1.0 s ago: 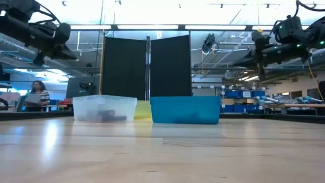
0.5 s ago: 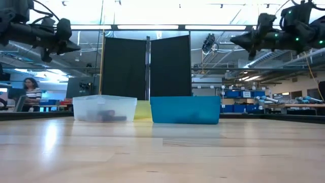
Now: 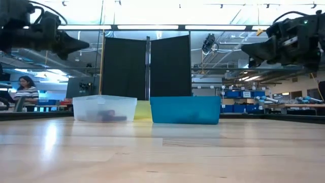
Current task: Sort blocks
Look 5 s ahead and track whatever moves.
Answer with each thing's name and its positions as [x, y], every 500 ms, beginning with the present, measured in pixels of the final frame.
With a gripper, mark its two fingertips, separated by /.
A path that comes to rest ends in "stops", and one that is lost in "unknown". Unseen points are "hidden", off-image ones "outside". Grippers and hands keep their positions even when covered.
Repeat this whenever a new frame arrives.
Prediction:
robot's left gripper: [89, 42]/[89, 42] [86, 49]/[86, 49] [90, 53]/[90, 53] [91, 59]/[91, 58] [91, 59]/[91, 58] [91, 59]/[91, 58] [91, 59]/[91, 58] [91, 59]/[91, 58] [91, 56]/[91, 55] stops
robot's right gripper: [242, 48]/[242, 48] [244, 35]/[244, 35] [250, 43]/[250, 43] [250, 57]/[250, 57] [253, 57]/[251, 59] stops

